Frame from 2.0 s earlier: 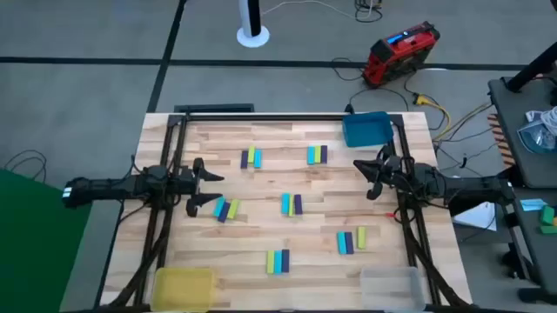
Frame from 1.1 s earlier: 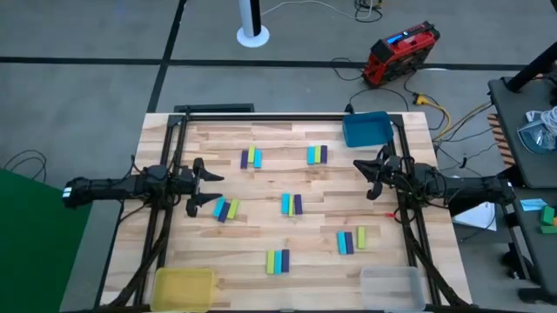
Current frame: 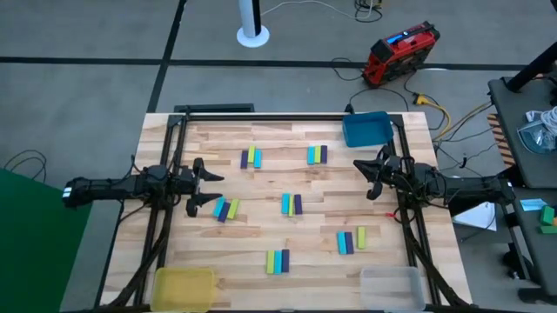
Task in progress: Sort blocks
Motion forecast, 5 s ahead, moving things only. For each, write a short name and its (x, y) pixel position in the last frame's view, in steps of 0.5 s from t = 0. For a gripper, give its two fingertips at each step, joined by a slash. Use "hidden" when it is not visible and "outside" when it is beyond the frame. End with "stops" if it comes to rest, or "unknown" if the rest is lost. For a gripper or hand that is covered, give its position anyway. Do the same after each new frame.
left gripper: (225, 178)/(223, 195) (225, 178)/(223, 195) (224, 175)/(222, 191) (206, 156)/(205, 161) (190, 145)/(190, 148) (183, 137)/(184, 138) (178, 126)/(179, 128) (178, 125)/(180, 126) (191, 130)/(192, 130) (192, 130)/(194, 131) (196, 131)/(198, 133)
right gripper: (353, 162)/(353, 163) (357, 156)/(357, 158) (366, 149)/(365, 150) (382, 136)/(381, 138) (379, 128)/(378, 130) (376, 126)/(375, 127) (376, 127)/(375, 129) (376, 127)/(375, 129) (372, 133)/(371, 135) (356, 139)/(355, 141) (322, 144)/(321, 146)

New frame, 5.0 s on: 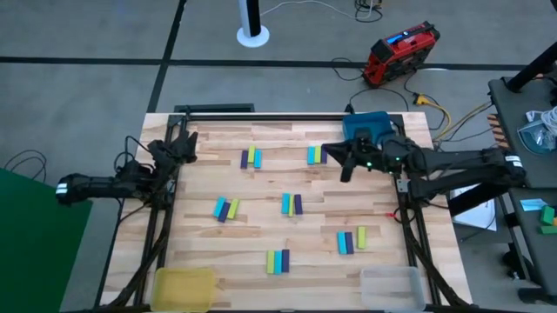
left gripper: (196, 131)/(198, 133) (198, 133)/(200, 134) (201, 134)/(203, 135) (205, 135)/(206, 136) (203, 134)/(205, 135) (202, 133)/(204, 135) (204, 120)/(206, 122) (209, 115)/(210, 117) (218, 130)/(218, 132) (217, 141)/(217, 143) (218, 150)/(218, 152)
right gripper: (322, 144)/(321, 146) (314, 144)/(313, 146) (311, 136)/(310, 138) (311, 130)/(310, 131) (311, 132)/(310, 134) (311, 135)/(310, 136) (316, 141)/(316, 143) (316, 148)/(317, 150) (301, 158)/(303, 160) (303, 174)/(305, 174) (303, 187)/(307, 187)

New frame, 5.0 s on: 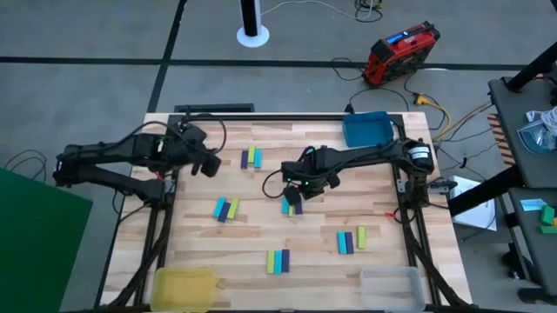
purple block: (298, 204) (298, 204) (298, 204) (298, 204) hidden hidden hidden hidden hidden hidden (351, 133)
left gripper: (218, 150)/(218, 152) (216, 150)/(216, 153) (211, 151)/(211, 154) (211, 151)/(211, 154) (211, 151)/(211, 154) (211, 151)/(211, 154) (213, 152)/(213, 155) (217, 157)/(216, 159) (220, 163)/(218, 166) (218, 165)/(216, 167) (218, 171)/(216, 173)
right gripper: (303, 187)/(307, 187) (314, 192)/(324, 191) (308, 199)/(321, 197) (300, 204)/(313, 203) (295, 206)/(307, 205) (294, 206)/(304, 205) (303, 193)/(311, 192) (332, 154)/(339, 155) (359, 124)/(364, 129) (360, 123)/(366, 128) (359, 116)/(369, 125)

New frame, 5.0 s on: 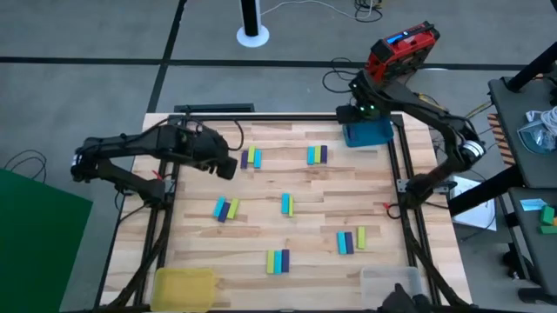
left gripper: (218, 171)/(216, 173) (215, 196)/(211, 196) (217, 199)/(209, 199) (222, 197)/(208, 195) (224, 200)/(210, 199) (222, 203)/(210, 200) (222, 202)/(211, 200) (221, 202)/(212, 200) (221, 200)/(212, 198) (215, 202)/(206, 199) (197, 225)/(190, 221)
right gripper: (359, 116)/(369, 125) (358, 103)/(366, 111) stops

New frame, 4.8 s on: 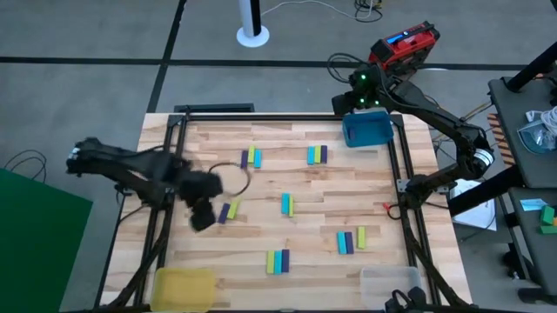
left gripper: (205, 208)/(198, 204) (185, 251)/(179, 245) (183, 277)/(176, 271) (186, 287)/(179, 280) (190, 289)/(179, 279) (188, 282)/(176, 271) (188, 256)/(176, 246) (201, 231)/(188, 222) (213, 206)/(200, 198) (221, 194)/(208, 188) (226, 192)/(212, 186)
right gripper: (357, 103)/(366, 112) (358, 106)/(366, 114) (358, 113)/(367, 122) (357, 118)/(365, 127) (356, 119)/(365, 128) (332, 97)/(340, 104) (335, 133)/(346, 140) (342, 142)/(353, 147) (348, 150)/(360, 154) (353, 169)/(365, 173) (357, 195)/(369, 198)

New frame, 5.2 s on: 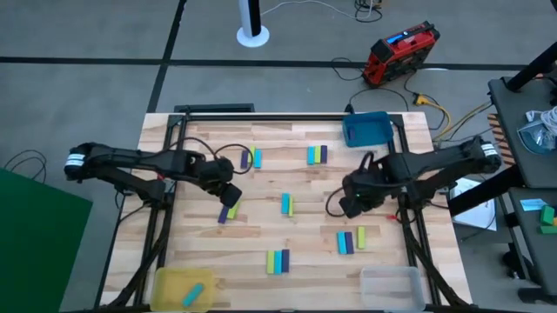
lime green block: (361, 237) (361, 237) (361, 237) (361, 237) (361, 237) (362, 239) (362, 240) hidden hidden (385, 292) (385, 292)
right gripper: (359, 205)/(371, 208) (359, 217)/(371, 218) (359, 229)/(371, 228) (356, 231)/(368, 230) (356, 233)/(366, 233) (357, 235)/(367, 234) (358, 237)/(367, 235) (369, 255)/(377, 251) (380, 282)/(387, 274) (370, 264)/(379, 255) (346, 216)/(357, 209)

